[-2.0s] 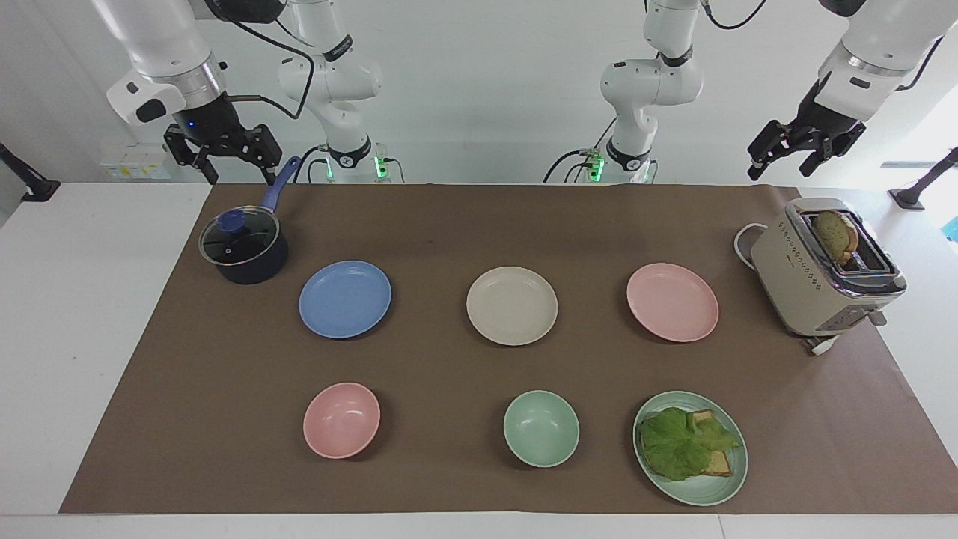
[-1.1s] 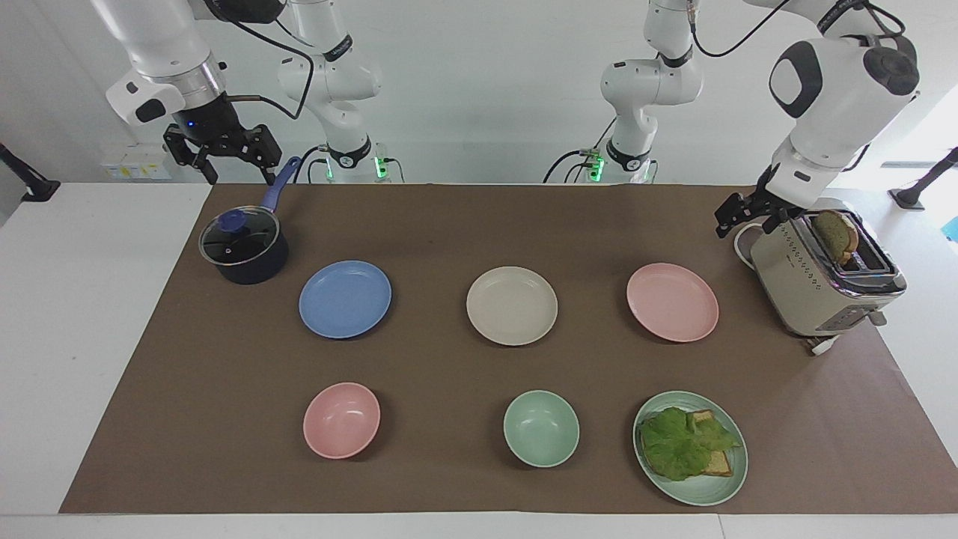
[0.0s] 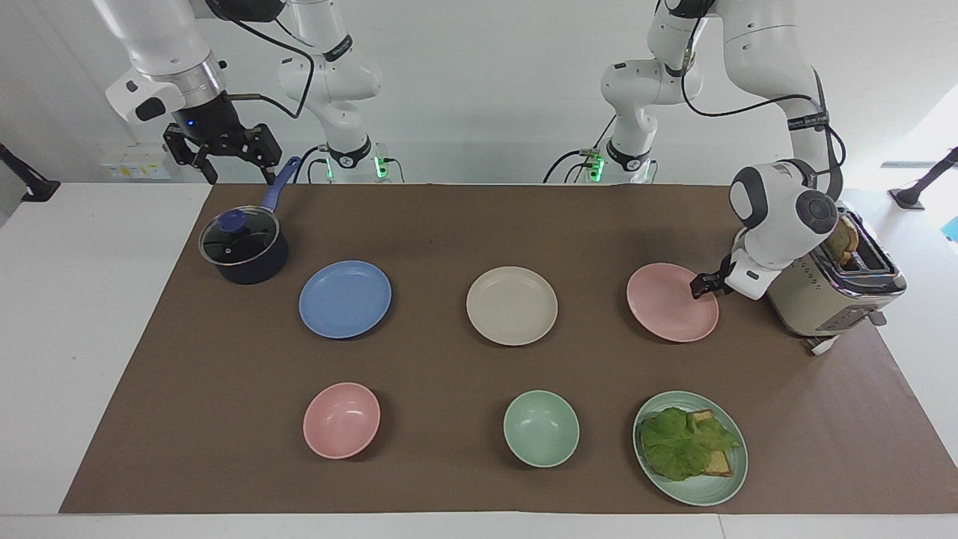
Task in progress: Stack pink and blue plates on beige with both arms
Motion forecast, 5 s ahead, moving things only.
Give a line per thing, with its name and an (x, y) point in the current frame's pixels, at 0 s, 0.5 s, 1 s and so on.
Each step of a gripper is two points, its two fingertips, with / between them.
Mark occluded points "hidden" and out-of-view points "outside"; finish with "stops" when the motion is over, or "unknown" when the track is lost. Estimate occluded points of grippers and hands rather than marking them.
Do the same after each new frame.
pink plate: (672, 302) (671, 302) (662, 290) (596, 289) (533, 291) (511, 299) stops
robot's left gripper: (695, 296)/(725, 291) (706, 294)/(708, 294) (704, 276)/(706, 276) (641, 274)/(643, 274) (564, 272)/(566, 272) (550, 284)/(552, 283) (545, 285)/(555, 283) (553, 287)/(585, 278) (667, 262)/(706, 252) (738, 238)/(784, 230) (758, 187)/(809, 183)

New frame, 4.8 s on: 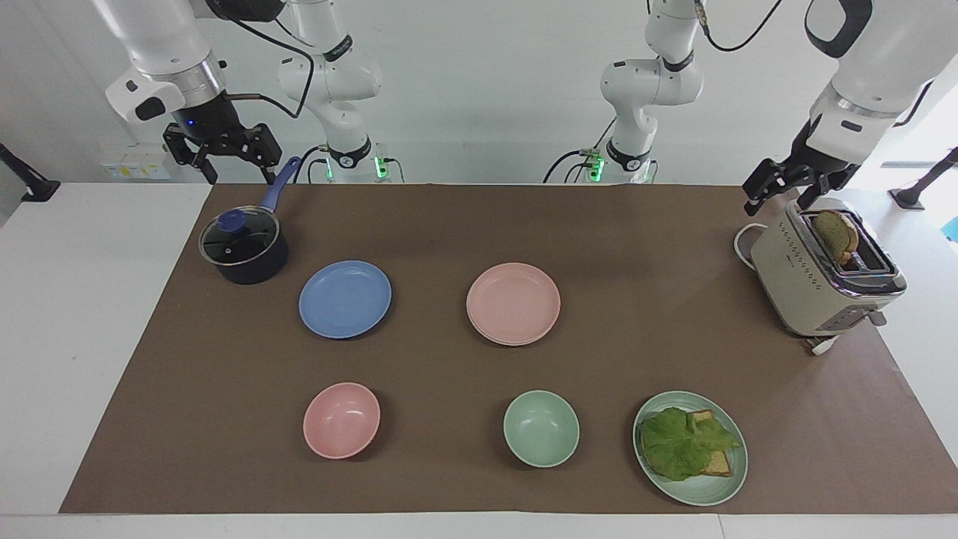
blue plate: (344, 299) (344, 299) (344, 299) (344, 299) (344, 299) (344, 299) (344, 299) (344, 299) (344, 296) (342, 289) (372, 271)
robot's left gripper: (752, 210)/(802, 204) (760, 181)/(811, 176) stops
robot's right gripper: (216, 180)/(270, 180) (216, 180)/(270, 180) (217, 180)/(271, 180) (226, 204)/(279, 203) (265, 254)/(312, 249) (275, 284)/(318, 276) (285, 302)/(324, 291) (290, 300)/(318, 293) (300, 298)/(311, 295) (297, 290)/(299, 289) (296, 258)/(298, 257)

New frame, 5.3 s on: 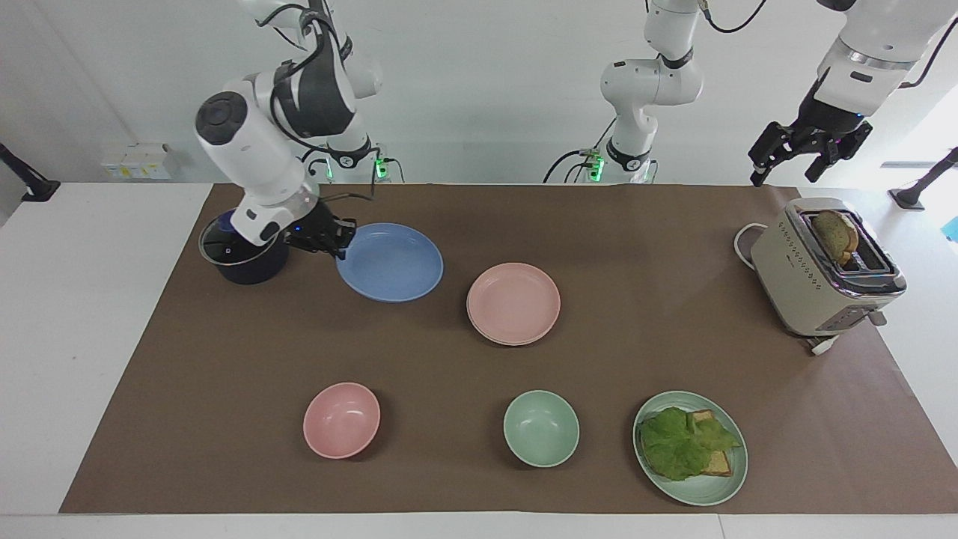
blue plate: (389, 262) (487, 283) (511, 289) (516, 291) (513, 299) stops
robot's right gripper: (340, 256)/(342, 256) (443, 269)/(445, 269) (469, 272)/(471, 272) (474, 275)/(476, 275) (471, 277)/(475, 278) (451, 282)/(485, 285) (393, 308)/(436, 309) (325, 276)/(371, 281) (273, 243)/(320, 249) (234, 216)/(282, 220) (200, 170)/(257, 172)

